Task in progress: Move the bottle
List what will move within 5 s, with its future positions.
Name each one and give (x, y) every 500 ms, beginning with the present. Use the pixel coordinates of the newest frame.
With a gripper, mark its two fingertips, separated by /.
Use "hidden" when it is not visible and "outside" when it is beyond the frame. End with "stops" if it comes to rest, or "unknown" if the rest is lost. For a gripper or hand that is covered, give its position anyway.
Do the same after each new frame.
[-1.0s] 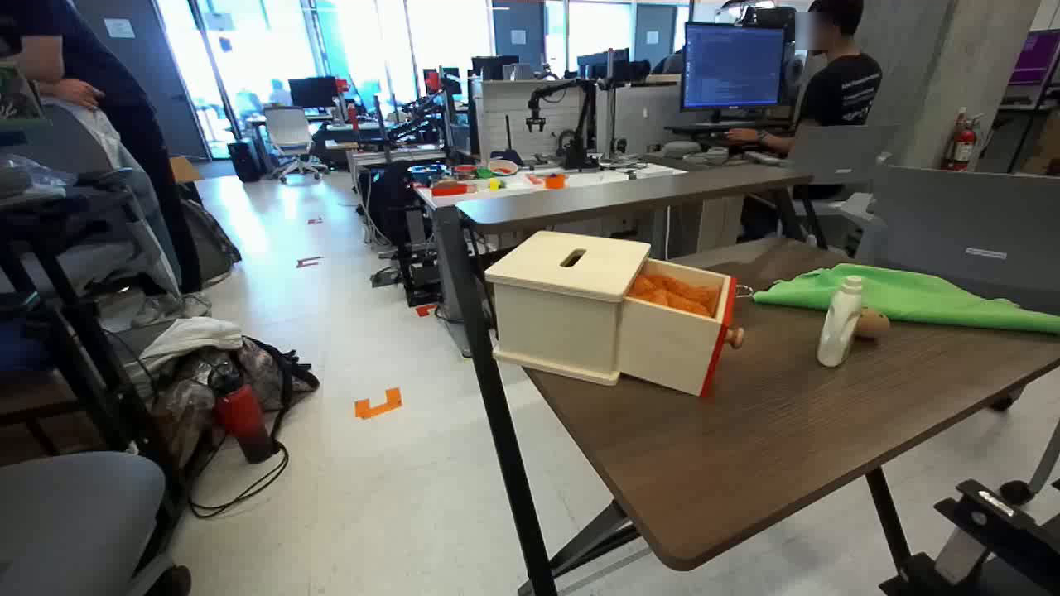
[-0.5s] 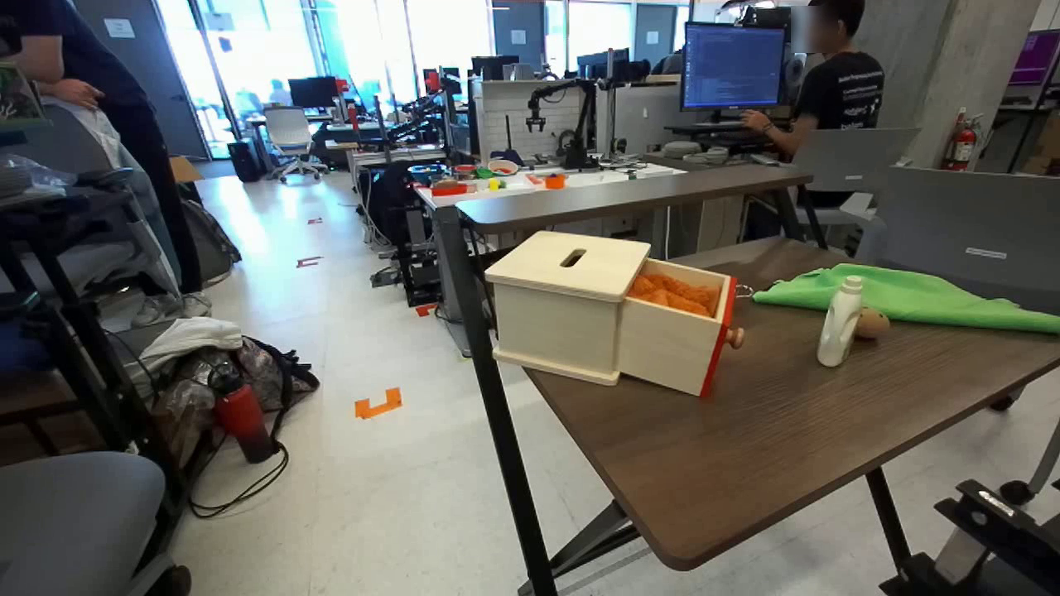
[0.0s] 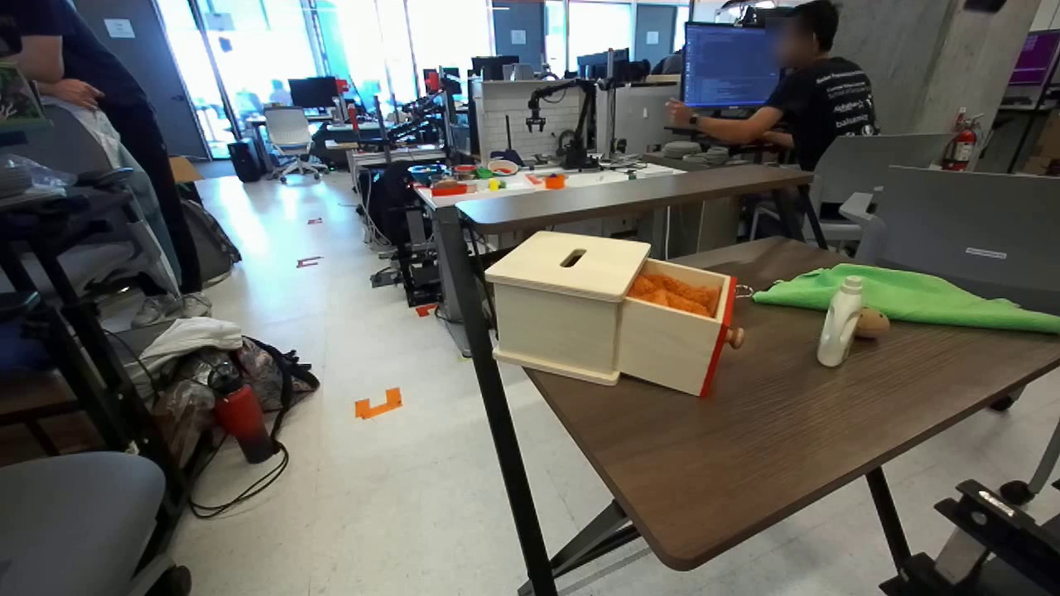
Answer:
small white bottle: (840, 321) (840, 321) (840, 321) (838, 320) (836, 319) (834, 317) (832, 312) (830, 271) (841, 218) (868, 172) (883, 151)
gripper: outside/(984, 19) (1038, 172)/(909, 160) (1017, 238)/(893, 219) (905, 328)/(806, 303) (844, 329)/(763, 303) (848, 333)/(778, 314) (843, 332)/(814, 324) (841, 299)/(812, 292) (852, 238)/(822, 232) (876, 196)/(844, 191) (908, 168)/(877, 164)

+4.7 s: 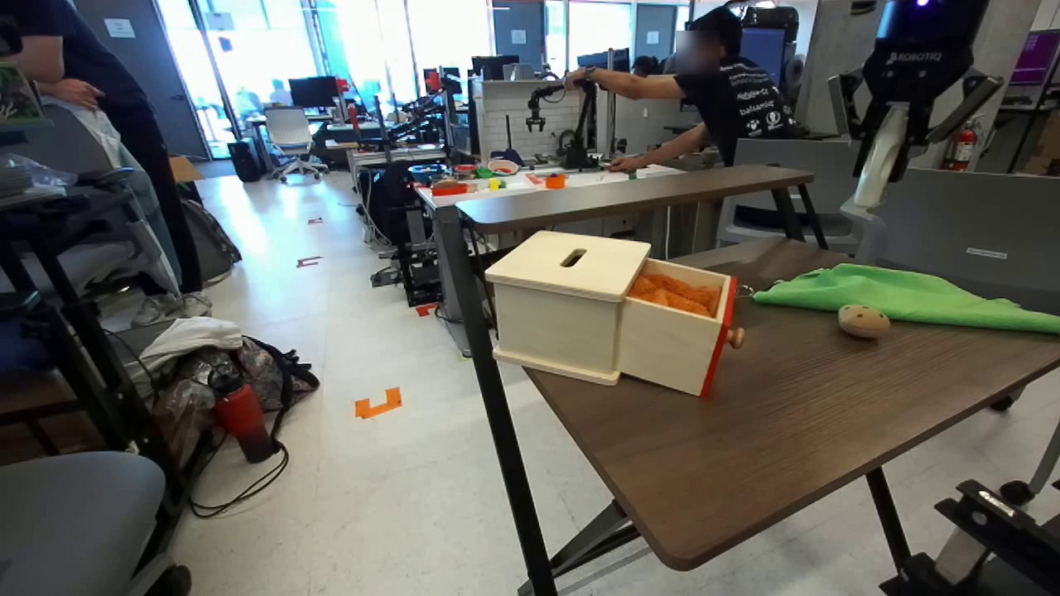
small white bottle: (883, 154) (883, 149) (817, 185) (753, 213) (721, 228) (714, 243) (716, 249) (718, 254) stops
gripper: (894, 180)/(862, 176) (896, 174)/(867, 170) (829, 219)/(806, 215) (759, 231)/(740, 226) (729, 245)/(711, 240) (724, 260)/(706, 255) (725, 272)/(707, 267) (732, 275)/(704, 268) (750, 270)/(696, 259) (754, 261)/(699, 252) (765, 218)/(706, 211)

